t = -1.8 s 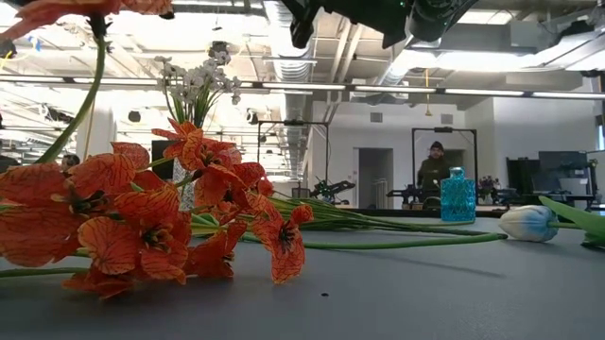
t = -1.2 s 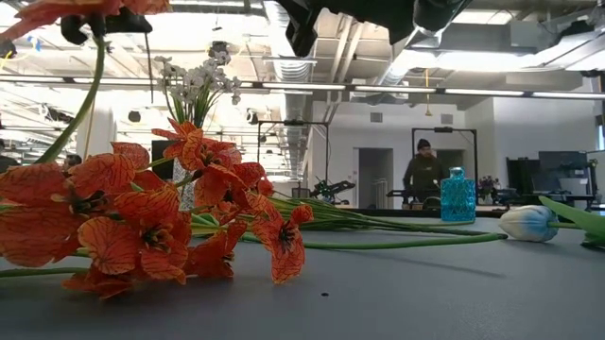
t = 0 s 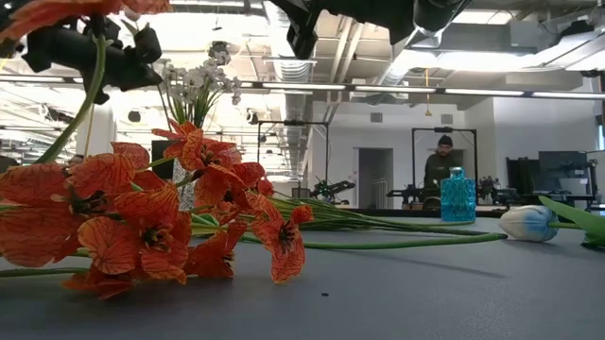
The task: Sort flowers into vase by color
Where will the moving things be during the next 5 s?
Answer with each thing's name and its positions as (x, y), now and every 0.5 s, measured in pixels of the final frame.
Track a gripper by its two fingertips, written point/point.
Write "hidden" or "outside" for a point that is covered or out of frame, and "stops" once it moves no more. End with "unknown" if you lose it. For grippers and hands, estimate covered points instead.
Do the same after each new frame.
bunch of small white flowers: (194, 98) (194, 98) (194, 98) (195, 98) (195, 98) (208, 99) (213, 100) (206, 99) (200, 99) (199, 99) (215, 103)
robot's left gripper: (161, 77)/(161, 77) (154, 83)/(154, 83) (157, 86)/(157, 86) (157, 87)/(157, 87) (156, 83)/(156, 83) (162, 93)/(162, 93) (163, 85)/(163, 85) (166, 83)/(166, 83) (164, 83)/(164, 83) (165, 87)/(165, 87) (166, 90)/(166, 90)
robot's right gripper: outside outside outside outside outside outside outside outside outside (251, 20)/(254, 52) (255, 61)/(263, 82)

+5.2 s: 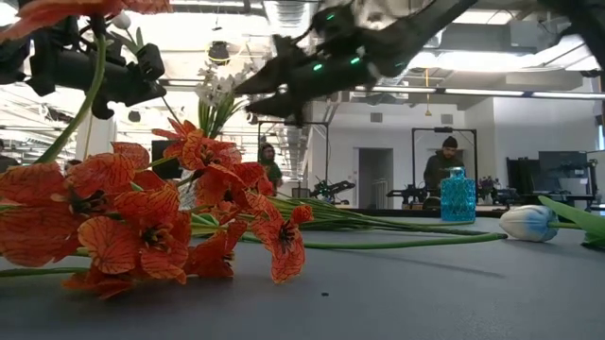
white tulip: (143, 61) (139, 61) (132, 55) (132, 56) (133, 55) (133, 56) (133, 57) (133, 58) (142, 55) (161, 52) (169, 57)
bunch of small white flowers: (216, 104) (218, 106) (208, 100) (215, 104) (213, 102) (216, 102) (219, 102) (220, 102) (213, 96) (197, 81) (189, 71)
robot's left gripper: (166, 91)/(166, 91) (164, 93)/(164, 93) (158, 89)/(158, 89) (159, 93)/(159, 93) (160, 92)/(160, 92) (161, 93)/(161, 93) (162, 95)/(162, 95) (161, 95)/(161, 95) (171, 82)/(171, 82) (184, 75)/(184, 75) (190, 97)/(190, 97)
robot's right gripper: (234, 93)/(243, 112) (215, 139)/(229, 149) (204, 144)/(218, 151) (201, 142)/(215, 149) (204, 137)/(217, 143) (199, 148)/(213, 154) (196, 142)/(210, 149) (198, 146)/(207, 150) (204, 130)/(212, 135) (195, 125)/(203, 130) (192, 123)/(201, 129)

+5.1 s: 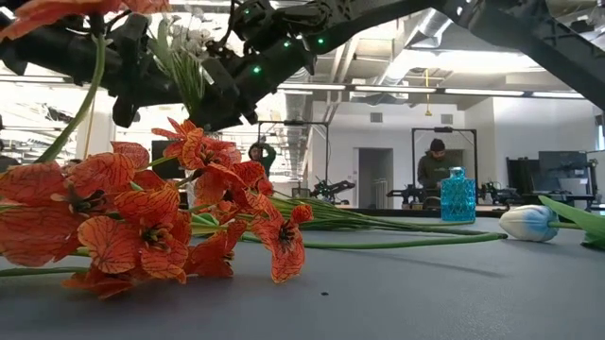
white tulip: (170, 59) (180, 59) (188, 64) (196, 68) (204, 72) (195, 73) stops
bunch of small white flowers: (188, 70) (186, 65) (192, 71) (198, 77) (203, 83) (194, 85) stops
robot's left gripper: (191, 101)/(191, 101) (192, 104)/(193, 101) (182, 99)/(183, 94) (156, 110)/(158, 106) (136, 119)/(139, 114) (136, 119)/(139, 114) (136, 120)/(139, 113) (155, 128)/(161, 111) (171, 133)/(181, 127) (183, 134)/(193, 128) (197, 145)/(206, 139)
robot's right gripper: (191, 121)/(199, 127) (188, 117)/(197, 123) (188, 117)/(197, 123) (187, 106)/(196, 113) (190, 127)/(199, 132) (187, 135)/(198, 139) (193, 135)/(205, 141) (214, 127)/(224, 135) (282, 117)/(285, 130) (336, 38)/(335, 52) (380, 46)/(382, 63)

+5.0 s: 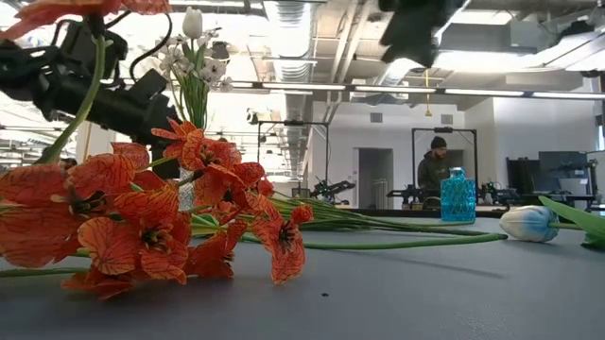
blue and white tulip: (567, 225) (567, 225) (567, 225) (567, 225) (567, 225) (555, 214) (497, 160) hidden (316, 17) (291, 22) (265, 28)
robot's left gripper: (197, 145)/(206, 139) (205, 147)/(213, 142) (204, 150)/(209, 148) (202, 154)/(207, 152) (202, 155)/(206, 153) (202, 155)/(206, 153) (201, 155)/(206, 153) (201, 156)/(206, 153) (200, 158)/(206, 154) (204, 156)/(208, 153) (208, 153)/(210, 150)
robot's right gripper: (380, 46)/(382, 63) (406, 29)/(408, 48) (429, 20)/(431, 42) (569, 80)/(595, 98) outside outside (562, 214)/(563, 214) (392, 47)/(392, 47) (324, 39)/(324, 39) (274, 39)/(274, 39) (258, 42)/(258, 42)

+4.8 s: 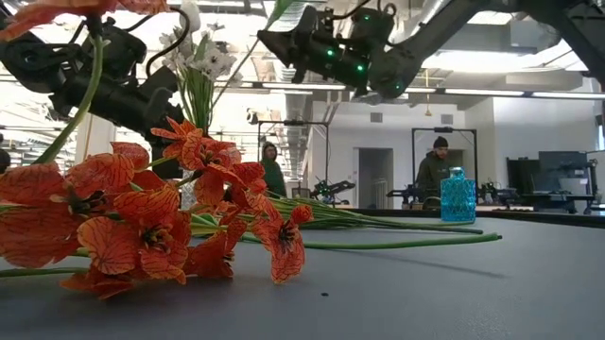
blue and white tulip: (267, 26) (262, 31) (252, 34) (233, 59) (215, 77) (216, 78) (216, 78) (217, 82) (213, 82) (213, 82) (220, 92)
robot's left gripper: (209, 152)/(211, 149) (208, 153)/(210, 150) (208, 154)/(210, 150) (207, 155)/(209, 151) (207, 156)/(209, 152) (207, 156)/(209, 152) (205, 151)/(207, 150) (201, 151)/(205, 150) (194, 145)/(201, 143) (184, 132)/(190, 130) (177, 125)/(176, 105)
robot's right gripper: (261, 33)/(261, 33) (255, 43)/(255, 43) (245, 46)/(245, 46) (228, 77)/(228, 77) (207, 106)/(207, 106) (212, 100)/(216, 112) (276, 88)/(278, 113) (290, 88)/(295, 114) (295, 93)/(300, 119) (298, 98)/(304, 122) (321, 128)/(333, 147)

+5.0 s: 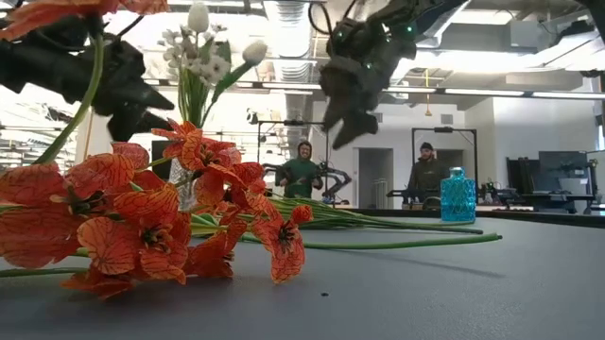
yellow tulip: (354, 216) (354, 216) (354, 216) (354, 216) (353, 197) (364, 106) (412, 55) (433, 71) (439, 89) (440, 105) (434, 119)
robot's left gripper: (177, 125)/(176, 105) (151, 149)/(144, 128) (154, 92)/(140, 64) (170, 82)/(164, 62) (172, 83)/(168, 67) (168, 92)/(167, 76) (165, 110)/(167, 94) (166, 112)/(172, 96) stops
robot's right gripper: (321, 128)/(333, 147) (333, 149)/(347, 163) (343, 180)/(360, 190) (352, 226)/(368, 225) (362, 215)/(363, 215) (355, 106)/(356, 107) (409, 62)/(410, 63) (430, 76)/(431, 76) (435, 86)/(436, 87) (440, 112)/(442, 113) (443, 122)/(457, 127)

